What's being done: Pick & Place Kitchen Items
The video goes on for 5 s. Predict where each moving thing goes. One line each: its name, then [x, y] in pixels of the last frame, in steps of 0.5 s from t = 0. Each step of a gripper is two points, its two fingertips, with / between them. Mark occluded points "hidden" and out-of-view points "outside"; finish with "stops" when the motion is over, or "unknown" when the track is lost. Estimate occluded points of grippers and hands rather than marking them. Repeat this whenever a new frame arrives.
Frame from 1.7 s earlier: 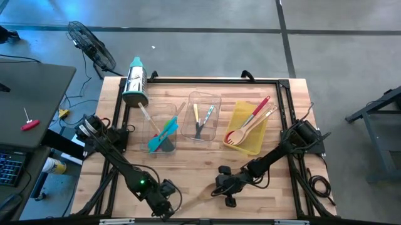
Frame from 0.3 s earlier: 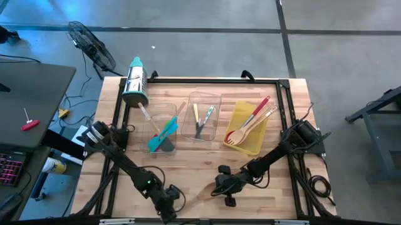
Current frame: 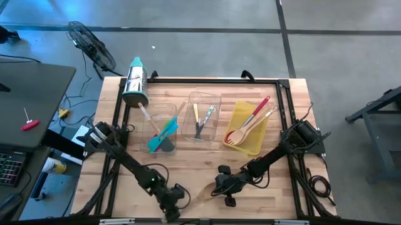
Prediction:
robot's left gripper: [174, 213]/[176, 219] [176, 212]/[177, 217] [177, 214]/[177, 215] [178, 217]/[179, 219] [179, 216]/[180, 218] [182, 218]/[182, 220] [183, 217]/[183, 219] [184, 216]/[185, 218] [188, 210]/[189, 215] [187, 212]/[189, 217] [191, 216]/[193, 221]

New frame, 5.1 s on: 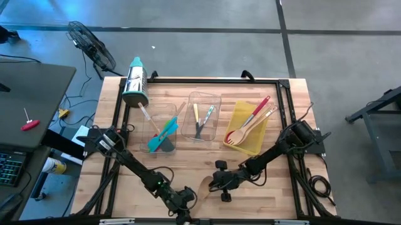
large wooden spoon: [198, 200] [198, 200] [198, 200] [198, 200] [198, 200] [200, 203] [203, 198] [216, 172] [233, 155] [240, 158] [243, 166]
robot's left gripper: [191, 216]/[193, 221] [194, 213]/[195, 218] [195, 211]/[196, 216] [197, 211]/[199, 215] [196, 210]/[197, 212] [195, 210]/[196, 211] [200, 207]/[200, 208] [207, 178]/[207, 179] [223, 143]/[224, 145] [241, 157]/[241, 159] [246, 164]/[246, 166]
robot's right gripper: [212, 184]/[212, 184] [212, 184]/[212, 184] [212, 184]/[212, 184] [212, 184]/[212, 184] [212, 184]/[212, 184] [211, 190]/[211, 189] [219, 194]/[216, 184] [233, 195]/[231, 183] [243, 170]/[247, 159] [234, 166]/[238, 154] [231, 167]/[234, 155]

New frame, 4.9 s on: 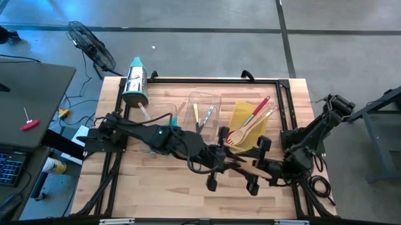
large wooden spoon: [243, 166] [244, 167] [245, 169] [240, 169] [234, 166] [232, 165] [233, 164] [232, 161] [232, 155] [235, 145] [229, 141]
robot's left gripper: [246, 164]/[246, 165] [250, 160]/[250, 162] [250, 161]/[249, 162] [247, 159]/[246, 164] [246, 158]/[244, 164] [245, 158]/[243, 164] [245, 159]/[243, 165] [246, 157]/[244, 167] [246, 143]/[242, 164] [236, 139]/[234, 162] [220, 151]/[218, 176]
robot's right gripper: [231, 166]/[234, 154] [231, 165]/[233, 157] [231, 161]/[231, 160] [230, 158]/[231, 157] [228, 152]/[228, 151] [228, 150]/[229, 149] [228, 150]/[229, 149] [229, 151]/[229, 150] [236, 144]/[236, 143] [246, 139]/[247, 138] [243, 130]/[244, 129]

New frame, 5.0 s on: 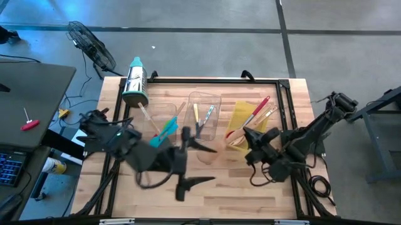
large wooden spoon: [229, 141] [234, 127] [240, 116] [245, 120] [251, 124] [252, 128] [248, 131] stops
robot's left gripper: [220, 151]/[218, 176] [200, 164]/[200, 189] [188, 147]/[194, 170] [182, 137]/[192, 157] [182, 137]/[192, 157] [182, 137]/[191, 157] [181, 137]/[190, 157] [182, 138]/[191, 158] [182, 137]/[190, 156] [178, 121]/[178, 122] [144, 98]/[144, 98]
robot's right gripper: [243, 130]/[244, 129] [245, 109]/[245, 109] [262, 105]/[261, 104] [269, 117]/[269, 116] [274, 126]/[274, 125] [269, 119]/[268, 118] [264, 122]/[263, 121] [261, 123]/[258, 119] [262, 122]/[261, 118] [271, 122]/[271, 122] [280, 139]/[280, 139]

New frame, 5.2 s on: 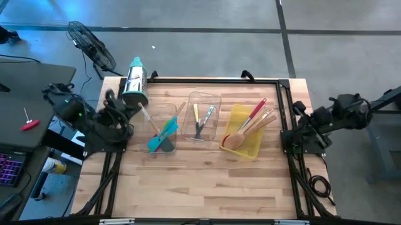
robot's left gripper: [142, 105]/[142, 105] [147, 124]/[147, 124] [150, 139]/[150, 139] [152, 150]/[152, 151] [153, 148]/[153, 148] [159, 138]/[159, 138] [161, 132]/[161, 132] stops
robot's right gripper: [287, 135]/[287, 135] [274, 141]/[274, 141] [263, 141]/[263, 141] [257, 141]/[257, 141] [254, 141]/[254, 141] [253, 136]/[253, 136] stops

